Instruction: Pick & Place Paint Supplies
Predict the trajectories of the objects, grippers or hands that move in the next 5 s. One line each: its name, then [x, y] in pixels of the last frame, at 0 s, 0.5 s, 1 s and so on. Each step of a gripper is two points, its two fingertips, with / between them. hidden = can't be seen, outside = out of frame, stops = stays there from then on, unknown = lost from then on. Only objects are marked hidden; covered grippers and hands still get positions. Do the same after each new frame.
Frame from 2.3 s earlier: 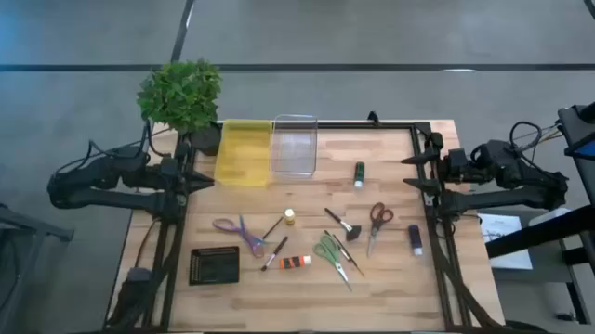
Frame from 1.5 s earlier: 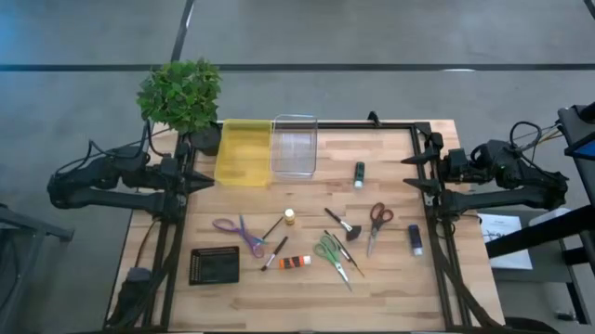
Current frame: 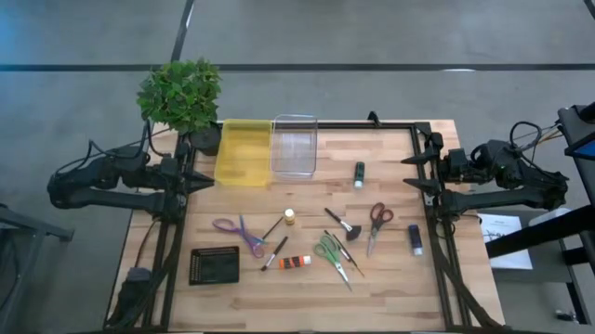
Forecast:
robot's left gripper: [216, 181]/[216, 184] [216, 181]/[216, 184] [216, 181]/[216, 184] [216, 181]/[216, 184] [220, 178]/[220, 181] [237, 176]/[237, 179] [250, 176]/[250, 179] [273, 181]/[270, 199] [286, 210]/[281, 222] [293, 209]/[288, 222] [292, 204]/[287, 223]
robot's right gripper: [401, 180]/[399, 163] [401, 180]/[399, 163] [401, 180]/[399, 163] [401, 180]/[399, 163] [402, 179]/[400, 162] [402, 163]/[403, 147] [394, 166]/[394, 151] [396, 169]/[395, 154] [395, 175]/[393, 160] [389, 189]/[387, 174] [386, 197]/[383, 183]

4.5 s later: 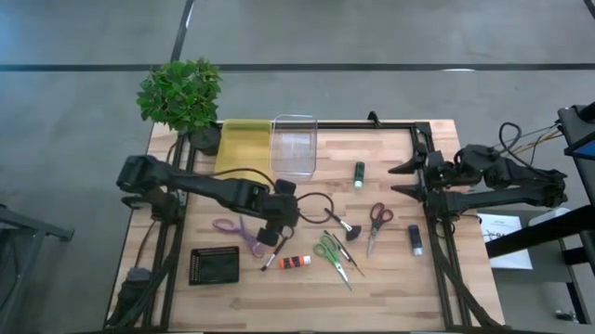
yellow paint bottle: hidden hidden [289, 217] [290, 217] [280, 221] [267, 227] [245, 245] [231, 256] stops
robot's left gripper: [293, 209]/[288, 222] [292, 204]/[287, 223] [293, 203]/[289, 221] [292, 202]/[289, 219] [293, 209]/[291, 216] [280, 210]/[279, 217] [242, 238]/[242, 246] [226, 247]/[227, 255] [225, 249]/[227, 257] [227, 249]/[229, 257] [224, 245]/[228, 263]
robot's right gripper: [389, 189]/[387, 174] [386, 197]/[383, 183] stops

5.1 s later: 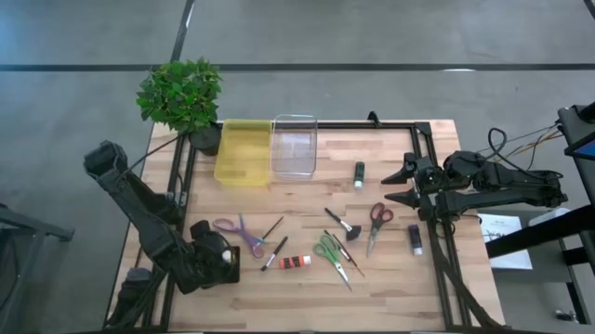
robot's left gripper: [225, 244]/[229, 262] [227, 229]/[231, 247] [241, 207]/[246, 230] [276, 223]/[277, 243] [290, 245]/[289, 264] [286, 252]/[286, 271] [286, 254]/[285, 272] [285, 254]/[286, 273] [287, 254]/[287, 272] [292, 251]/[293, 270] [301, 251]/[300, 271]
robot's right gripper: [383, 197]/[380, 184] [383, 197]/[380, 184] [365, 213]/[361, 200] [364, 228]/[358, 214] [367, 230]/[361, 216] stops

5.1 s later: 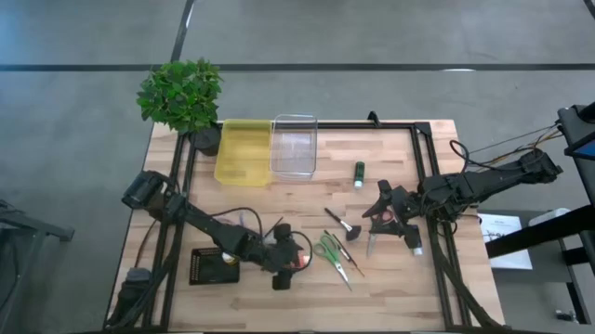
orange paint bottle: [295, 263] hidden hidden hidden hidden hidden [299, 266] [306, 264] [313, 246] [315, 240] [314, 235]
robot's left gripper: [304, 249]/[304, 268] [313, 250]/[312, 269] [310, 249]/[310, 267] [309, 255]/[309, 265] [308, 257]/[308, 265] [319, 257]/[319, 264] [316, 263]/[315, 272] [315, 261]/[314, 270] [325, 241]/[324, 249] [326, 237]/[325, 245] [324, 231]/[323, 239]

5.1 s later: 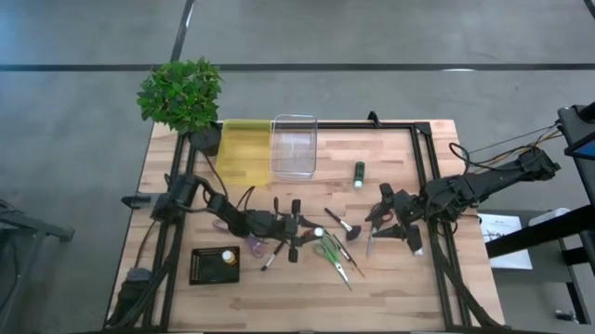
orange paint bottle: [313, 234] [311, 233] [311, 232] [311, 235] [318, 241] [327, 247] [327, 248] [329, 251] [331, 254] stops
robot's left gripper: [323, 230]/[323, 238] [321, 229]/[321, 236] [321, 229]/[321, 236] [322, 226]/[321, 235] [327, 240]/[325, 250] [333, 245]/[330, 255] [332, 248]/[329, 258] [332, 248]/[329, 257] [334, 249]/[331, 258] stops
robot's right gripper: [372, 235]/[365, 221] [371, 235]/[365, 221] [371, 236]/[365, 221] [369, 234]/[363, 219] [354, 238]/[349, 223] [342, 251]/[335, 235] [336, 255]/[328, 239] [331, 261]/[322, 245] [339, 266]/[329, 252] stops

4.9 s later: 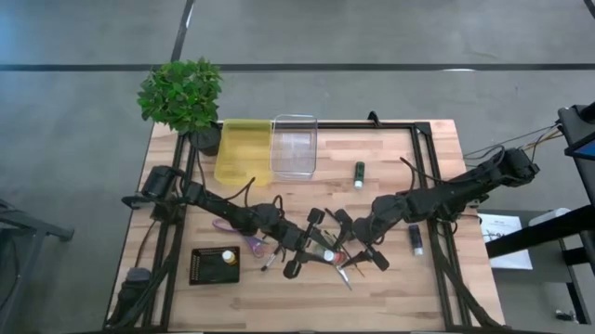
orange paint bottle: [335, 257] [331, 251] [323, 234] [313, 209] [313, 212] [312, 215] stops
robot's left gripper: [337, 252]/[333, 261] [338, 251]/[334, 260] [329, 234]/[327, 243] [317, 203]/[318, 210] [317, 207]/[318, 214] [317, 210]/[318, 217] [317, 206]/[319, 219] [311, 202]/[312, 220] [316, 209]/[314, 226] [316, 204]/[314, 221] [316, 207]/[315, 217]
robot's right gripper: [343, 269]/[332, 256] [336, 252]/[329, 237] [351, 244]/[344, 229] [355, 241]/[348, 226] [356, 242]/[349, 227] [356, 242]/[349, 227] [356, 242]/[349, 227] stops

